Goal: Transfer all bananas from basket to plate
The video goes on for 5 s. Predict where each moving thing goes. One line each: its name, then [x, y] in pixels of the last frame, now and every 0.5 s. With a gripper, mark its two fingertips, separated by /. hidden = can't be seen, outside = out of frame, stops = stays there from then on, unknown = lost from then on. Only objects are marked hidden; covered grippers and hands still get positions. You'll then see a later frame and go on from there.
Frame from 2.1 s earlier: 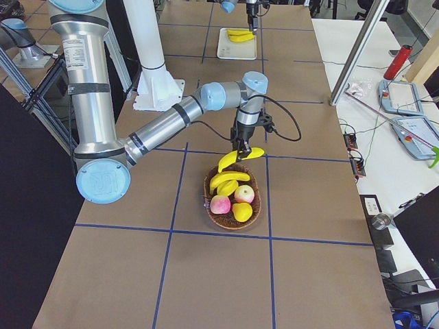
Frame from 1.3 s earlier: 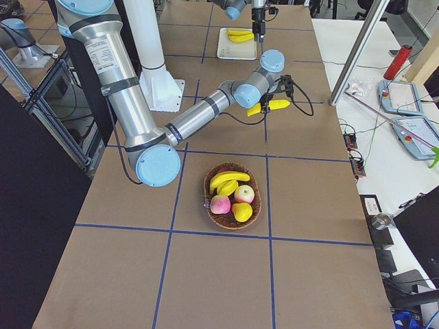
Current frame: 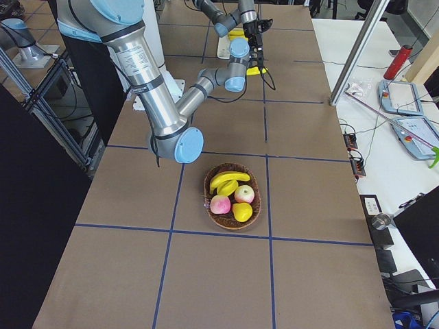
yellow banana: [250, 71] [246, 66] [246, 65] [245, 65] [245, 65] [245, 65] [245, 65] [245, 63] [245, 57] [244, 51] [243, 46]
robot's left gripper: [253, 59]/[259, 56] [253, 64]/[260, 61] [249, 68]/[255, 65] [248, 69]/[253, 67] [248, 69]/[253, 67] [249, 69]/[252, 68] [249, 69]/[252, 68] [249, 69]/[252, 68] [253, 66]/[255, 65] [256, 54]/[260, 55] [245, 44]/[248, 46]
robot's right gripper: [244, 70]/[244, 76] [239, 64]/[239, 71] [239, 63]/[239, 70] [239, 63]/[239, 70] [238, 63]/[238, 70] [238, 63]/[238, 70] [237, 63]/[238, 70] [238, 58]/[239, 71] [252, 60]/[251, 77] [266, 80]/[266, 95] [274, 100]/[276, 114]

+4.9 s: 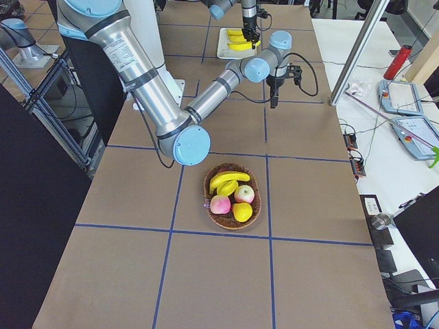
robot's left gripper: [248, 45]/[251, 47] [239, 41]/[242, 44] [243, 42]/[245, 45] [246, 41]/[249, 43] [247, 41]/[250, 44] [250, 32]/[256, 37] [253, 23]/[259, 27] [252, 22]/[254, 25] [252, 23]/[254, 27] stops
robot's right gripper: [273, 96]/[274, 110] [280, 113]/[284, 128] [280, 116]/[286, 131] [280, 116]/[286, 130] [280, 115]/[286, 130] [280, 114]/[286, 129] [277, 114]/[282, 129] [257, 131]/[261, 146] [235, 150]/[241, 163] [221, 163]/[228, 174] [214, 172]/[222, 182]

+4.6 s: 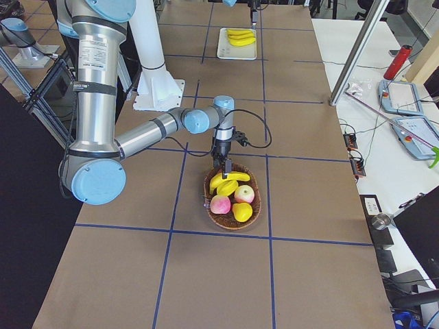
yellow banana: [228, 178] [228, 178] [228, 178] [229, 175] [231, 165] [241, 149] [253, 132] [263, 119] [267, 109] [265, 100] [259, 88]
robot's left gripper: [252, 25]/[253, 29] [252, 25]/[253, 29] [252, 25]/[253, 29] [252, 25]/[253, 29] [252, 25]/[253, 29] [252, 25]/[253, 29] [253, 25]/[254, 29] [253, 26]/[255, 29] [254, 30]/[256, 33] [254, 36]/[255, 39] [257, 40]/[259, 40]
robot's right gripper: [218, 165]/[226, 176] [214, 172]/[222, 182] [215, 176]/[221, 183] [216, 178]/[221, 182] [218, 171]/[222, 176] [224, 151]/[228, 155] [238, 135]/[241, 139] [249, 119]/[250, 124] [255, 107]/[255, 113] [253, 92]/[252, 99] [245, 79]/[245, 87]

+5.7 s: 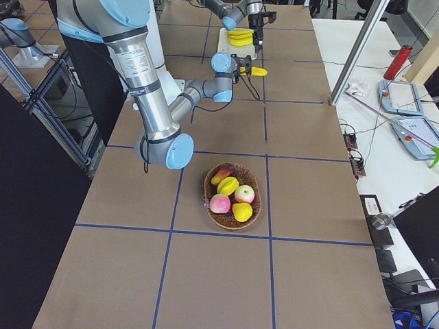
yellow banana: [251, 71] [250, 69] [249, 66] [248, 64] [248, 63] [248, 63] [248, 63] [248, 64] [248, 63] [249, 63] [251, 58]
robot's left gripper: [258, 52]/[260, 49] [256, 57]/[260, 54] [253, 63]/[257, 60] [250, 68]/[253, 66] [249, 69]/[252, 68] [250, 69]/[252, 68] [250, 69]/[252, 67] [250, 69]/[252, 68] [251, 69]/[252, 68] [252, 68]/[253, 67] [255, 66]/[257, 65]
robot's right gripper: [239, 68]/[239, 76] [237, 64]/[237, 71] [235, 59]/[236, 67] [235, 59]/[235, 66] [235, 59]/[235, 66] [235, 58]/[235, 65] [234, 58]/[235, 66] [234, 59]/[234, 67] [234, 56]/[234, 67] [239, 56]/[239, 74] [248, 68]/[247, 85]

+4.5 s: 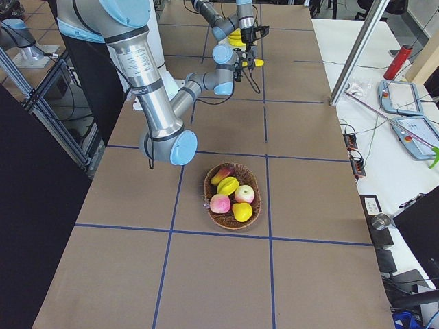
yellow banana: [249, 63] [251, 58] [253, 54] [256, 52] [251, 48] [245, 45] [242, 43] [242, 44] [241, 46] stops
robot's left gripper: [252, 68]/[253, 67] [255, 66]/[257, 65] [258, 64]/[260, 63] [260, 60]/[263, 60] [255, 49]/[258, 50] [247, 40]/[248, 43] [242, 38]/[242, 41] [241, 42]/[242, 45] [244, 45]/[246, 47] [245, 46]/[247, 50] [248, 42]/[250, 47]
robot's right gripper: [239, 56]/[239, 73] [248, 68]/[247, 85] [252, 72]/[250, 89] [255, 80]/[253, 96] [258, 93]/[257, 107] [266, 104]/[267, 118] [271, 124]/[276, 139] [270, 140]/[277, 157] stops

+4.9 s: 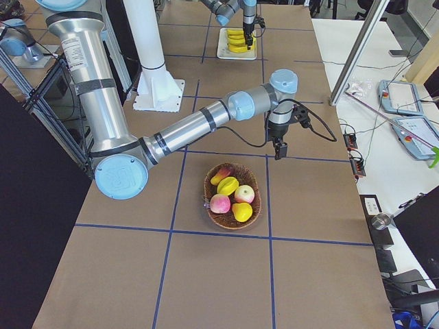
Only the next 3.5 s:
robot's left gripper: [246, 44]/[249, 48] [254, 25]/[257, 31] [259, 2]/[257, 9] outside outside outside stops
robot's right gripper: [269, 142]/[277, 159] [270, 142]/[277, 159] [267, 154]/[275, 171] [258, 187]/[266, 209] [242, 211]/[246, 235] stops

